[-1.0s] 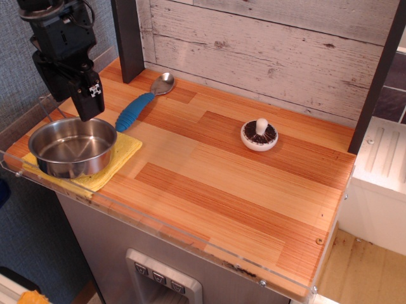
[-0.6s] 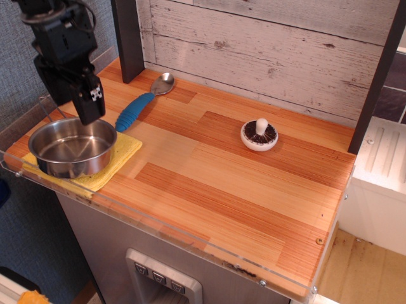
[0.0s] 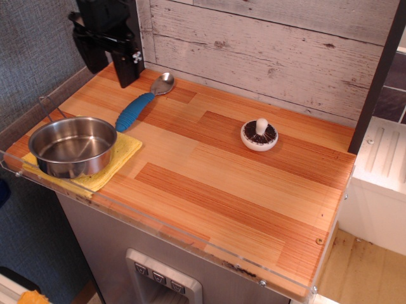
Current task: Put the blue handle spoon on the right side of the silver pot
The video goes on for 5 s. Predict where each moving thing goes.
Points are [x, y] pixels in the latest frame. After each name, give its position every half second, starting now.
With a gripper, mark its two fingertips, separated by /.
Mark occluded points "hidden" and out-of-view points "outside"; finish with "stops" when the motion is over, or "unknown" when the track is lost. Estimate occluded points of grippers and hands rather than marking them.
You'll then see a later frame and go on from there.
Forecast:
blue handle spoon: [144, 103] [144, 103] [144, 103] [143, 103] [140, 103] [158, 69] [193, 97] [177, 130] [189, 161] [190, 163] [191, 165]
black robot gripper: [99, 71]/[129, 85] [112, 96]/[144, 106] [118, 99]/[149, 108] [119, 107]/[146, 116] [126, 111]/[141, 116] [140, 80]/[160, 84] [176, 108]/[193, 116] [162, 139]/[180, 147] [175, 170]/[193, 177] [150, 154]/[176, 167] [125, 139]/[159, 157]

